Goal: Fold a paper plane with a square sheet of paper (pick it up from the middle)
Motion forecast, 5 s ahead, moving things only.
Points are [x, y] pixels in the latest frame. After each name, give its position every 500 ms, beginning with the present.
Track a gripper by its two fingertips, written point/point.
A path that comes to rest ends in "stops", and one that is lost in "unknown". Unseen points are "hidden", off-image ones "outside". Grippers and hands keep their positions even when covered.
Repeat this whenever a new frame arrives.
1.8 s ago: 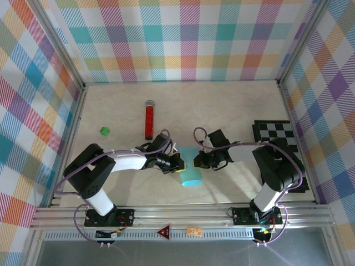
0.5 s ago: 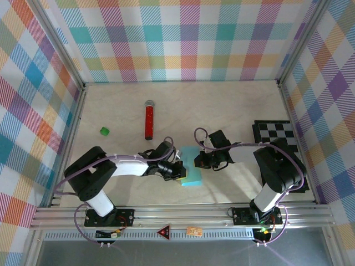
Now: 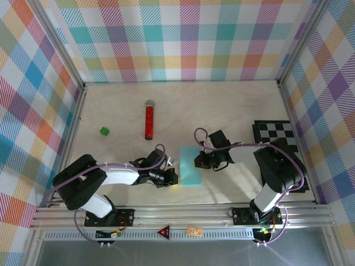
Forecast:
robot's left gripper: [179, 182]/[179, 182] [187, 180]/[188, 180] [180, 188]/[180, 188] [188, 174]/[188, 174] [179, 186]/[179, 186] [173, 176]/[173, 176] [183, 148]/[184, 148] [188, 148]/[188, 148] [185, 152]/[186, 152] stops
robot's right gripper: [196, 166]/[196, 166] [196, 166]/[196, 166] [196, 166]/[196, 166] [196, 166]/[196, 166] [196, 166]/[196, 166] [195, 164]/[196, 164] [201, 166]/[206, 167] [200, 171]/[206, 174] [197, 175]/[203, 178] [193, 168]/[197, 170] [194, 164]/[196, 165]

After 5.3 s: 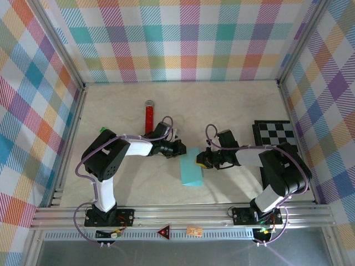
light blue folded paper: [191, 166] [190, 164] [189, 161] stops
robot's left gripper: [185, 152]/[186, 152] [183, 144]/[188, 143] [183, 162]/[193, 171] [193, 171]/[201, 187] [191, 166]/[197, 178] [192, 168]/[196, 176] [195, 172]/[196, 173] [195, 169]/[195, 169] [192, 167]/[192, 167] stops
robot's right gripper: [195, 163]/[196, 164] [196, 162]/[196, 162] [195, 159]/[195, 160] [194, 159]/[195, 160] [194, 158]/[195, 159] [194, 158]/[195, 159] [194, 158]/[196, 159] [203, 153]/[208, 156] [211, 160]/[216, 163] [203, 168]/[203, 168] [196, 172]/[196, 173]

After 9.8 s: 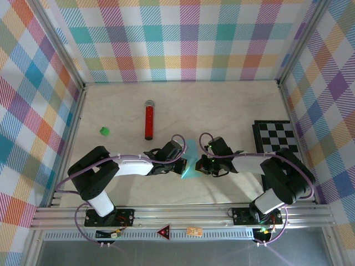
robot's right gripper: [196, 170]/[196, 170] [196, 170]/[196, 170] [196, 170]/[196, 170] [196, 170]/[196, 170] [196, 170]/[196, 170] [196, 170]/[196, 170] [196, 169]/[197, 169] [192, 161]/[192, 161] [189, 161]/[189, 161] [191, 162]/[192, 162] [196, 158]/[196, 159]

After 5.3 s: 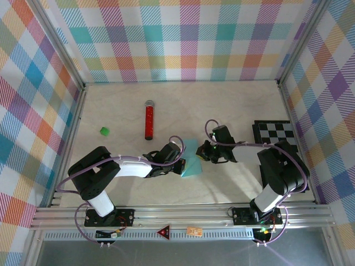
robot's left gripper: [183, 163]/[183, 163] [183, 163]/[183, 163] [183, 163]/[183, 163] [183, 163]/[183, 163] [177, 161]/[181, 163] [184, 166]/[184, 166] [187, 171]/[187, 171] [188, 171]/[188, 171] [187, 173]/[187, 173] [180, 178]/[180, 178] [186, 169]/[186, 169]
robot's right gripper: [197, 155]/[197, 155] [198, 155]/[199, 155] [194, 155]/[194, 156] [189, 163]/[190, 164] stops

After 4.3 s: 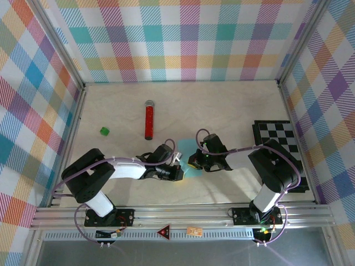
robot's left gripper: [183, 176]/[183, 176] [183, 170]/[183, 170] [185, 171]/[185, 171] [184, 172]/[184, 172] [184, 172]/[184, 172] [184, 172]/[184, 172] [184, 172]/[184, 172] [184, 172]/[184, 172] [181, 173]/[181, 173] [189, 169]/[189, 169] [181, 176]/[181, 176]
robot's right gripper: [189, 163]/[189, 163] [189, 163]/[189, 163] [189, 163]/[189, 163] [188, 163]/[189, 163] [188, 167]/[188, 167] [187, 162]/[187, 163] [196, 157]/[196, 157] [195, 152]/[195, 153] [192, 162]/[192, 162] stops

